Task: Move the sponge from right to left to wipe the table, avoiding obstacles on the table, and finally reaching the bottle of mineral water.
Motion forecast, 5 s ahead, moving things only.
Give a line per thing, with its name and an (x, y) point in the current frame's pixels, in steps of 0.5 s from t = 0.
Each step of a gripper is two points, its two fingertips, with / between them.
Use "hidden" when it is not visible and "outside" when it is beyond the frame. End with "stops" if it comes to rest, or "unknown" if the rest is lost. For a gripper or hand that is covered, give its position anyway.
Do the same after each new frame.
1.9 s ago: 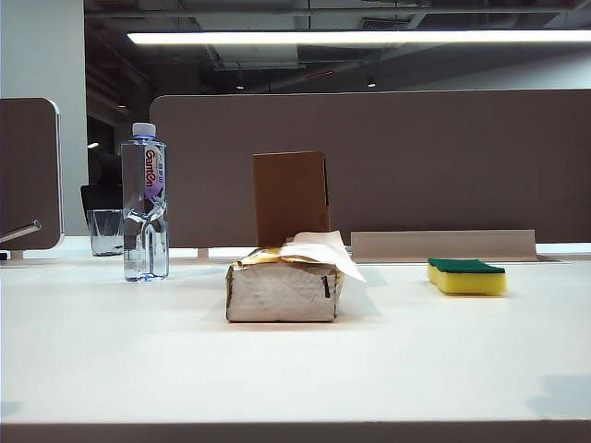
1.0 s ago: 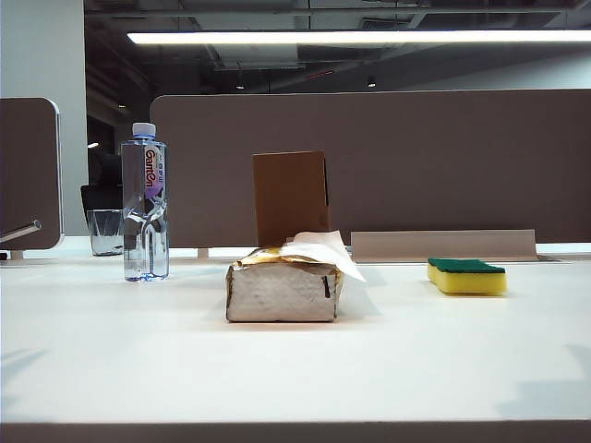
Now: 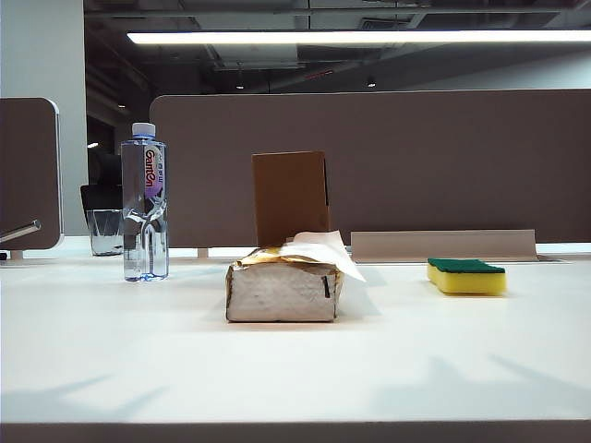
yellow and green sponge: (467, 276) (467, 276) (467, 276) (467, 276) (467, 276) (467, 276) (467, 276) (468, 274) (468, 273) (467, 273) (481, 279)
robot's right gripper: outside outside (500, 87)/(573, 119) (471, 175)/(534, 202) (457, 224)/(517, 248) (447, 243)/(505, 267) (441, 257)/(498, 282) (453, 269)/(487, 284) (473, 284)/(474, 285) (477, 290)/(479, 290) (488, 298)/(490, 298)

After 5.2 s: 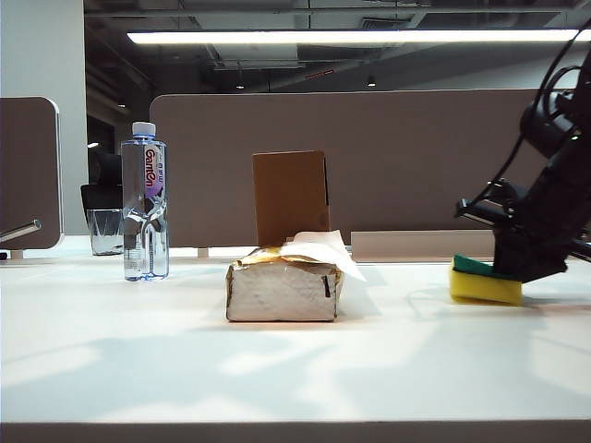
yellow and green sponge: (486, 281) (516, 292) (570, 313) (589, 323) (589, 325) (548, 333) (424, 336) (317, 335) (244, 334) (241, 340) (242, 346)
robot's right gripper: (495, 301)/(497, 301) (529, 319)/(531, 320) outside outside outside (569, 365)/(572, 366) (427, 366)/(430, 368) (310, 365)/(313, 367) (265, 366)/(267, 367) (257, 354)/(271, 362) (257, 334)/(300, 358)

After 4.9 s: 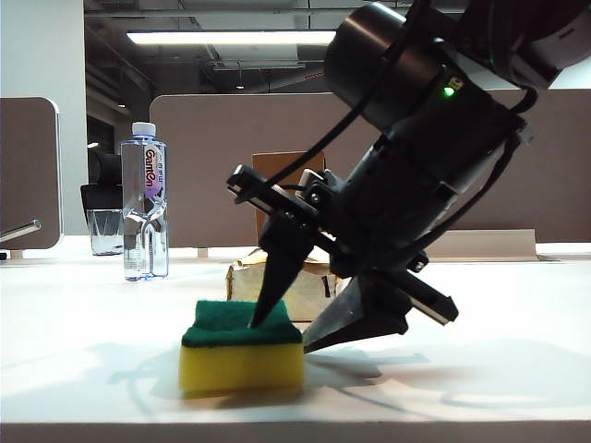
robot's left gripper: outside outside outside outside outside outside outside outside (16, 20)/outside (94, 190)/(137, 111) (165, 267)/(219, 200)
robot's right gripper: (256, 335)/(298, 358) (259, 320)/(316, 352) (325, 229)/(374, 261) (403, 136)/(447, 156) (492, 111)/(537, 125) (578, 43)/outside outside outside outside stops

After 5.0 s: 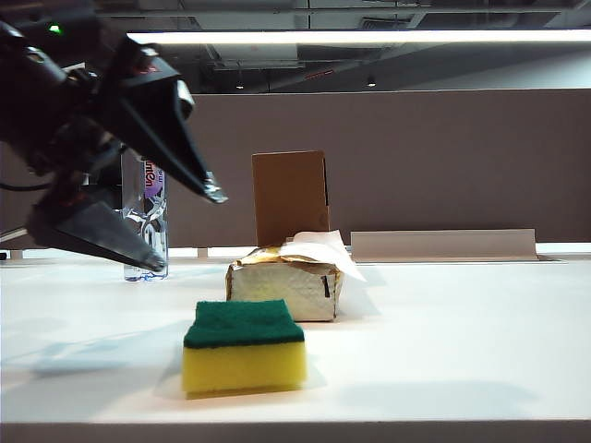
yellow and green sponge: (244, 346) (244, 346) (244, 346) (254, 349) (259, 349) (256, 343) (250, 341) (203, 338) (108, 333) (40, 330) (9, 325)
robot's left gripper: (164, 267)/(218, 200) (180, 321)/(246, 261) (191, 336)/(259, 276) (227, 358)/(292, 305) (228, 358)/(274, 327) (253, 357)/(254, 356) (245, 360)/(248, 359) (200, 362)/(202, 361) (106, 352)/(109, 351) (13, 354)/(16, 352) outside

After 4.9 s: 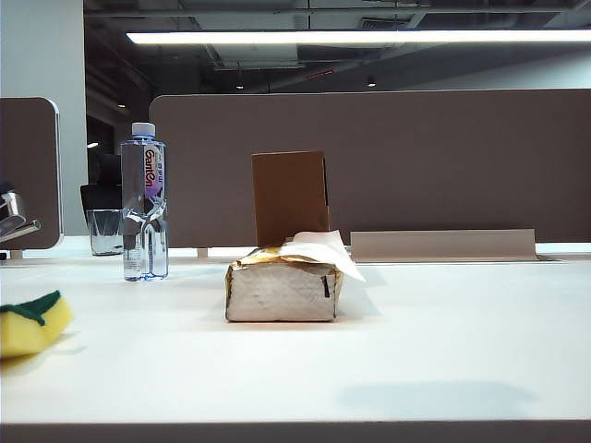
yellow and green sponge: (7, 327) (15, 319) (48, 304) (81, 289) (97, 283) (106, 281) (113, 281) stops
robot's left gripper: outside outside (42, 320)/(45, 318) (77, 304)/(79, 303) (98, 293)/(100, 292) (98, 293)/(100, 292) (89, 293)/(115, 278) (83, 292)/(126, 266) (77, 261)/(120, 237) (71, 190)/(113, 166) (57, 79)/(98, 49)

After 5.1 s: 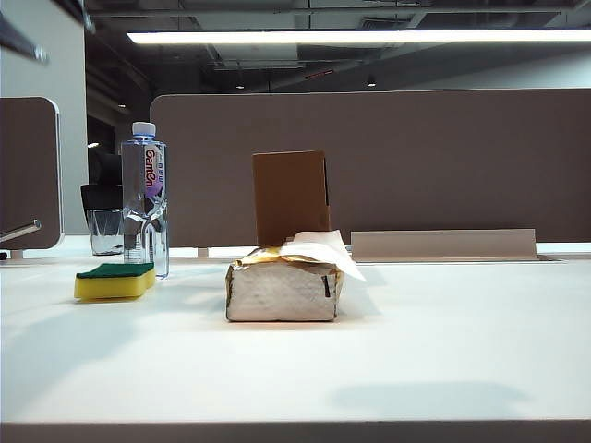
robot's left gripper: (55, 60)/(96, 27) outside outside outside outside outside outside outside outside outside outside

